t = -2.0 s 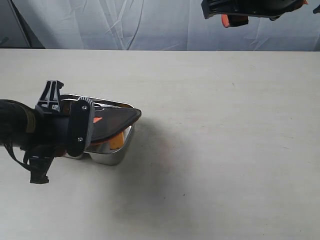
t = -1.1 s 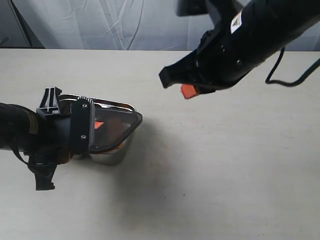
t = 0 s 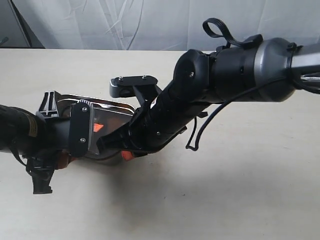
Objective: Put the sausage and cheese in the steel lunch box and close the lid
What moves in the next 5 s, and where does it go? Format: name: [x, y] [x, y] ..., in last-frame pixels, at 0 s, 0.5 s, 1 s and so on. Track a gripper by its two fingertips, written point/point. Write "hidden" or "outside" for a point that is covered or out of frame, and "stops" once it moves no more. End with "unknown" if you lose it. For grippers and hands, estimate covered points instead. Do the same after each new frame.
dark transparent lid with orange valve: [91, 131] [89, 131] [86, 132] [82, 131] [82, 131] [82, 130] [82, 129] [82, 127] [82, 125] [82, 124] [82, 122]
robot's left gripper: [78, 137]/[76, 161] [71, 146]/[68, 170] [68, 133]/[67, 158] [10, 80]/[11, 81] outside [8, 149]/[9, 149] [10, 147]/[10, 147] stops
robot's right gripper: [125, 155]/[125, 154] [125, 152]/[125, 152] [124, 143]/[124, 143] [132, 168]/[132, 168] [121, 179]/[122, 179] [120, 186]/[120, 186] [117, 174]/[118, 174] [117, 172]/[117, 172] [121, 162]/[121, 162] [127, 156]/[127, 156] [128, 150]/[128, 149]

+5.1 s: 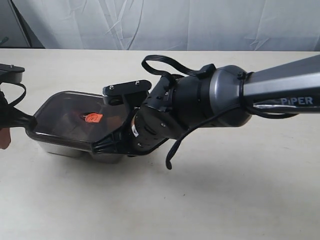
robot's left gripper: [8, 146]/[8, 146] [8, 146]/[9, 146] [14, 145]/[15, 146] [24, 142]/[24, 142] [26, 139]/[26, 139] [20, 119]/[21, 119] [19, 116]/[20, 116] [27, 109]/[28, 109] [44, 116]/[44, 116] [53, 119]/[53, 119] [55, 120]/[55, 120]
robot's right gripper: [130, 148]/[130, 148] [129, 146]/[129, 146] [133, 145]/[133, 145] [137, 145]/[138, 145] [138, 140]/[138, 140] [150, 121]/[150, 121] [138, 120]/[138, 120] [121, 89]/[121, 89] [128, 101]/[128, 101] [123, 117]/[123, 117] [123, 122]/[123, 122]

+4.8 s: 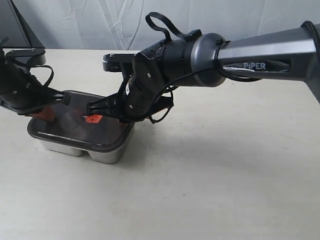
robot's left gripper: [55, 120]/[55, 120] [55, 122]/[56, 122] [58, 125]/[58, 125] [11, 33]/[11, 33] outside outside outside stops
robot's right gripper: [123, 121]/[123, 121] [124, 128]/[124, 128] [123, 132]/[123, 132] [144, 79]/[144, 79] [174, 116]/[174, 116] [185, 102]/[185, 102] outside outside outside stops

